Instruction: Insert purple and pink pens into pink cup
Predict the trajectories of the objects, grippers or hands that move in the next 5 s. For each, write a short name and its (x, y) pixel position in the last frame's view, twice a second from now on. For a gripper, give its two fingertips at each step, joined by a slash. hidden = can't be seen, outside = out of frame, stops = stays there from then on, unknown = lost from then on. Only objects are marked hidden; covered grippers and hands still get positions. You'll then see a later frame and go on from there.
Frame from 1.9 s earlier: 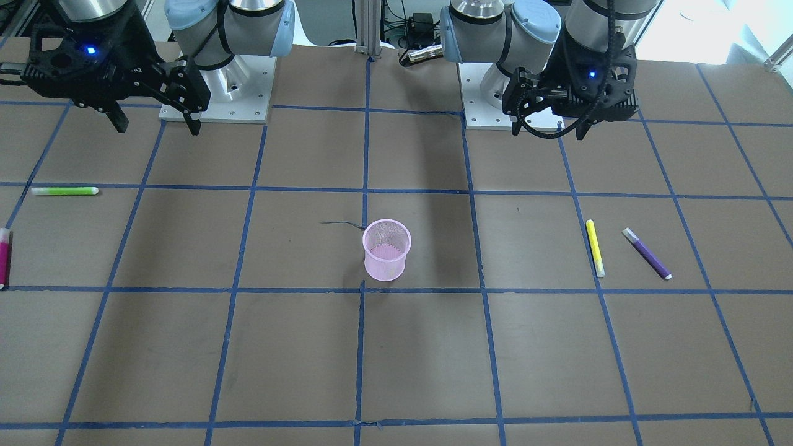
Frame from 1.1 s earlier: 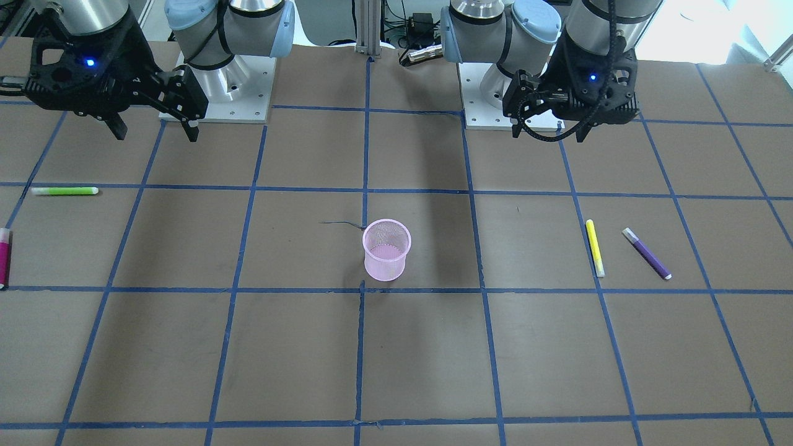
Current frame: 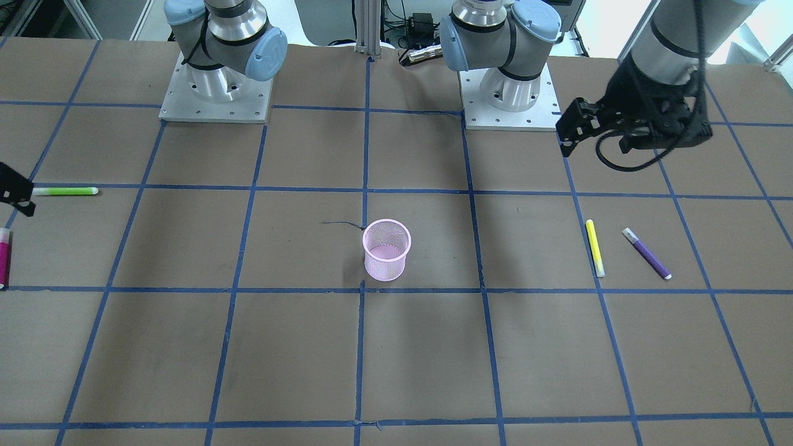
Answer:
pink pen: (2, 258) (2, 258) (2, 258) (2, 258) (2, 258) (2, 266) (93, 263) (232, 251) (311, 245) (385, 239) (380, 242)
purple pen: (647, 253) (647, 253) (647, 253) (647, 253) (647, 253) (647, 253) (649, 253) (655, 254) (671, 257) (685, 259) (654, 261)
robot's left gripper: (643, 161)/(594, 169) (699, 204)/(658, 217) (713, 230)/(679, 246) (702, 252)/(671, 269) (679, 262)/(658, 273) (673, 266)/(653, 276) (664, 269)/(653, 275) (673, 272)/(667, 275) (706, 276)/(699, 280) (706, 281)/(699, 285) (674, 286)/(666, 290)
robot's right gripper: (1, 238)/outside (2, 274)/outside (7, 275)/outside (5, 275)/outside outside outside (88, 293)/(77, 296) (271, 256)/(261, 260) (378, 230)/(368, 233) (394, 254)/(384, 257) (388, 264)/(378, 266)

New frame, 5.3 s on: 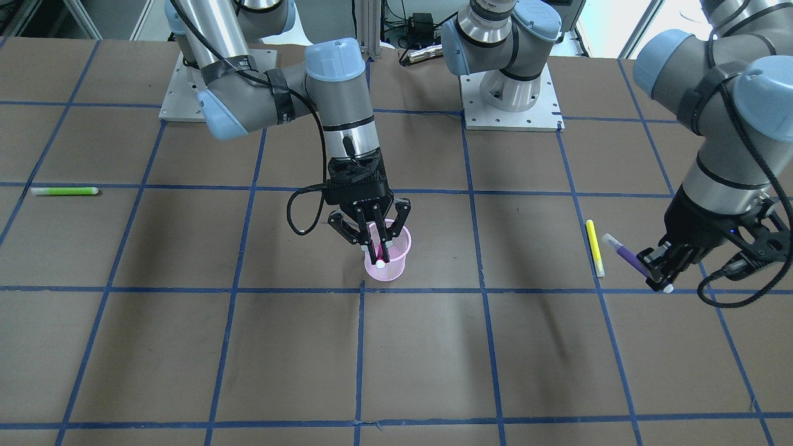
purple pen: (637, 263) (606, 258) (524, 251) (455, 245) (429, 246) (403, 246) (390, 245) (390, 249) stops
robot's left gripper: (661, 284)/(653, 288) (626, 278)/(617, 282) (550, 265)/(542, 270) (467, 256)/(458, 260) (427, 250)/(420, 255) (418, 256)/(411, 261) (407, 252)/(401, 257) (417, 237)/(391, 257) (438, 236)/(398, 262) (503, 232)/(450, 248) (577, 210)/(520, 215)
robot's right gripper: (385, 262)/(376, 263) (394, 258)/(360, 263) (347, 278)/(298, 282) (245, 257)/(187, 264) (223, 189)/(159, 199) (209, 182)/(142, 193) (209, 183)/(142, 195) (209, 182)/(142, 193) (209, 182)/(143, 193) (208, 183)/(141, 194) (204, 182)/(136, 183)

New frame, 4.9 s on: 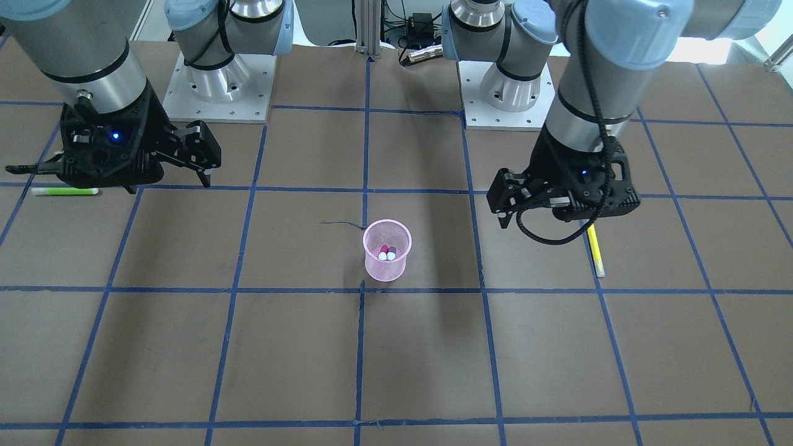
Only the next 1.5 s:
robot's left gripper: (560, 218)/(503, 224) (602, 184)/(545, 182) (592, 159)/(536, 158) (577, 153)/(522, 154)

